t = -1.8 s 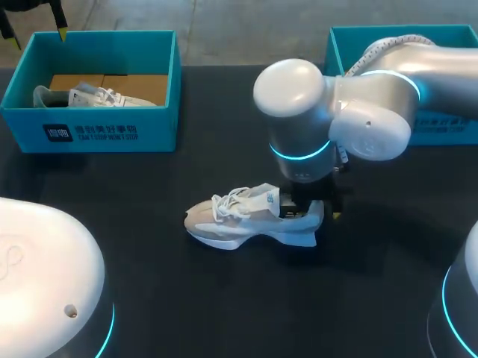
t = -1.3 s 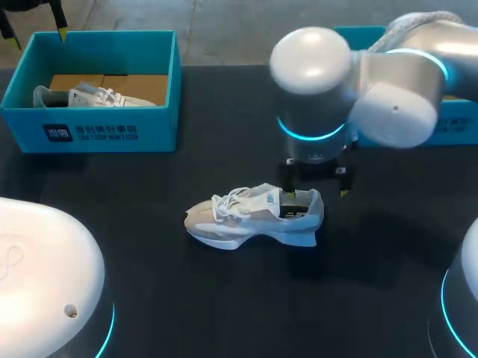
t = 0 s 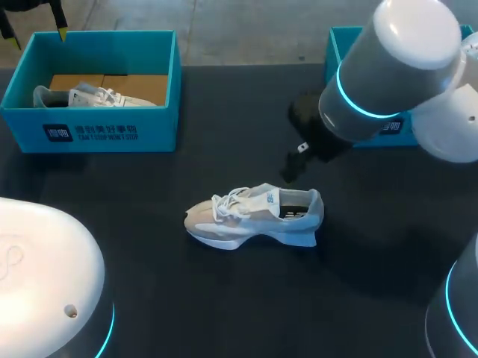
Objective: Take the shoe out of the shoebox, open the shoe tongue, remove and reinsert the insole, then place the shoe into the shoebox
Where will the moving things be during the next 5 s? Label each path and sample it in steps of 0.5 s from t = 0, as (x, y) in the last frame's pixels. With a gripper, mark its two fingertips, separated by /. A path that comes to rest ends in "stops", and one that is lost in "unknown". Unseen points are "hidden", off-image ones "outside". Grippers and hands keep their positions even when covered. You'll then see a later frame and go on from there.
robot's right gripper: (287, 180)/(319, 159) (293, 190)/(309, 156) (306, 199)/(302, 159) (316, 197)/(303, 158) (333, 202)/(325, 165) (350, 210)/(346, 174) (357, 228)/(352, 193) (359, 235)/(353, 200) (358, 234)/(353, 199) (339, 229)/(336, 196) (325, 230)/(322, 198)

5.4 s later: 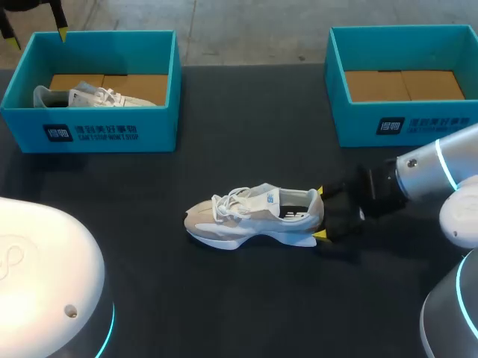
robot's left gripper: (59, 39)/(20, 47) (59, 39)/(20, 47) (59, 39)/(20, 47) (59, 39)/(20, 47) (59, 39)/(20, 47) (59, 39)/(20, 47) (62, 38)/(24, 48) (80, 24)/(49, 43) (92, 23)/(78, 46) (102, 29)/(108, 51) (107, 34)/(114, 57)
robot's right gripper: (315, 236)/(313, 203) (305, 237)/(304, 205) (302, 237)/(300, 206) stops

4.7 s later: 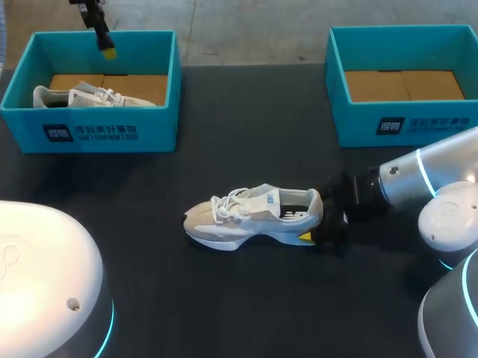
robot's left gripper: (105, 34)/(113, 56) (107, 34)/(114, 57) (106, 37)/(118, 58) (119, 51)/(144, 64) (140, 63)/(170, 75) (165, 90)/(201, 98) (187, 121)/(225, 128) (205, 144)/(245, 145) (206, 148)/(247, 150) (207, 152)/(248, 154) (218, 172)/(260, 173)

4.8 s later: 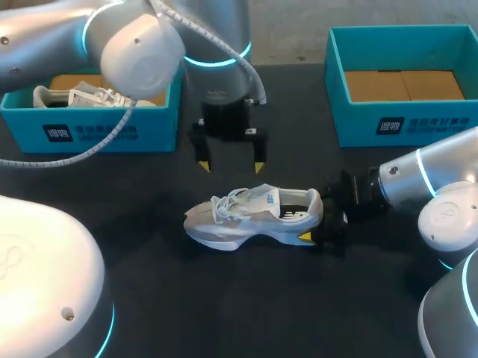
robot's left gripper: (212, 166)/(254, 167) (232, 180)/(274, 182) (250, 186)/(291, 192) (249, 194)/(288, 202) (241, 199)/(278, 207) (223, 198)/(262, 204) (221, 198)/(238, 199) (217, 193)/(219, 193) (201, 205)/(203, 205) (177, 216)/(205, 217) (181, 206)/(223, 206)

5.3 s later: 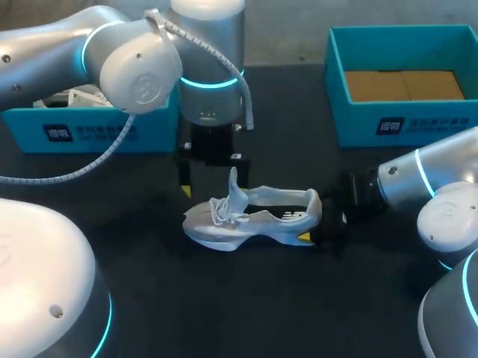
robot's left gripper: (193, 193)/(235, 194) (213, 170)/(251, 184) (246, 155)/(263, 171) (259, 162)/(260, 163) (266, 174)/(267, 174) (282, 197)/(282, 198) (285, 213)/(285, 214) (280, 218)/(280, 228) (279, 218)/(277, 235) (274, 224)/(274, 229) (273, 219)/(273, 220)

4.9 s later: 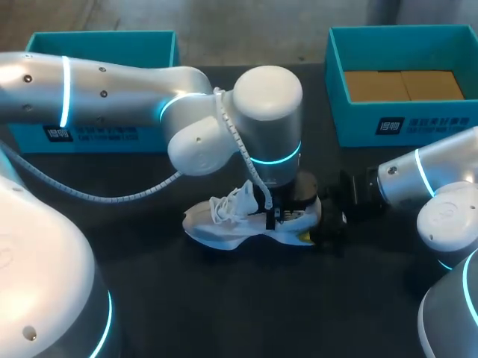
black and blue insole: (255, 217) (256, 214) (256, 212) (258, 209) (261, 205) (264, 205) stops
robot's left gripper: (273, 220)/(273, 221) (270, 211)/(270, 211) (268, 202)/(268, 203) (273, 194)/(273, 195) (270, 191)/(271, 192) (277, 192)/(277, 193) (280, 186)/(281, 202) (285, 190)/(285, 210) (283, 190)/(284, 208) (291, 190)/(291, 204) (296, 196)/(297, 198)

